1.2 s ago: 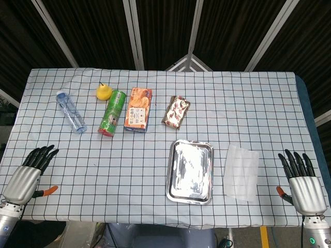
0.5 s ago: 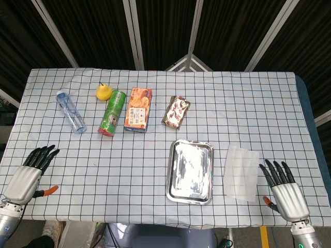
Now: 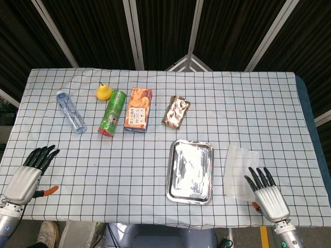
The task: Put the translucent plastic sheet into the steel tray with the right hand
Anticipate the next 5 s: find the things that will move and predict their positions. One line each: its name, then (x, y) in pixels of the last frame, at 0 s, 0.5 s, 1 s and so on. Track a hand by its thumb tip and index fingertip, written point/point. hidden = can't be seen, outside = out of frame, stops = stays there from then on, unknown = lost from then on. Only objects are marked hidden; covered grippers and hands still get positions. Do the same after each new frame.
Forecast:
translucent plastic sheet: (242, 173) (242, 173) (241, 172) (239, 172) (227, 171) (209, 173) (200, 174) (196, 173) stops
right hand: (253, 203)/(245, 176) (252, 204)/(244, 179) (251, 200)/(246, 181) (244, 197)/(242, 186) (235, 190)/(234, 180) (221, 193)/(220, 183) (213, 199)/(209, 189) (209, 200)/(204, 190) (208, 200)/(204, 189) (208, 200)/(199, 183) (207, 200)/(193, 178)

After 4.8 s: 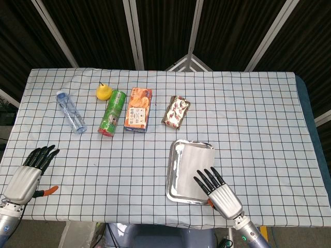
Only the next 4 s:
right hand: (208, 200)/(194, 177) (209, 196)/(196, 175) (215, 187)/(204, 169) (206, 187)/(195, 175) (205, 188)/(194, 177) (203, 189)/(192, 177) (200, 189)/(186, 172) (228, 180)/(216, 158) (244, 175)/(234, 150)

